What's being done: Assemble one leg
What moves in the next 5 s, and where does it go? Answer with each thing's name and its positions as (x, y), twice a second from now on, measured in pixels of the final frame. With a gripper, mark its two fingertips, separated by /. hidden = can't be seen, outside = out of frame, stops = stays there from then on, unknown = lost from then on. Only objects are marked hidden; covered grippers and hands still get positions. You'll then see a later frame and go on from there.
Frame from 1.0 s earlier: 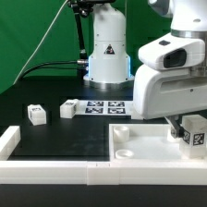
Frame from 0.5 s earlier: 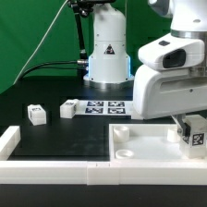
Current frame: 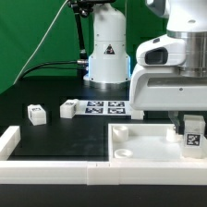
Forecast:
gripper: (184, 133)/(203, 134) (186, 131)/(202, 137) (185, 130)/(201, 138) (185, 128)/outside (176, 134)/outside (178, 139)/outside (184, 138)/(201, 132) (184, 136)/(201, 134) (183, 134)/(201, 136) (184, 132)/(199, 138) (178, 130)/outside

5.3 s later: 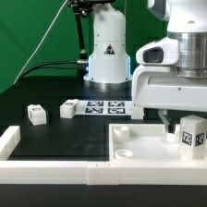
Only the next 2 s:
gripper: (175, 133)/outside (175, 137)/outside (178, 138)/(203, 132) (182, 137)/(199, 134) (179, 134)/(198, 137)

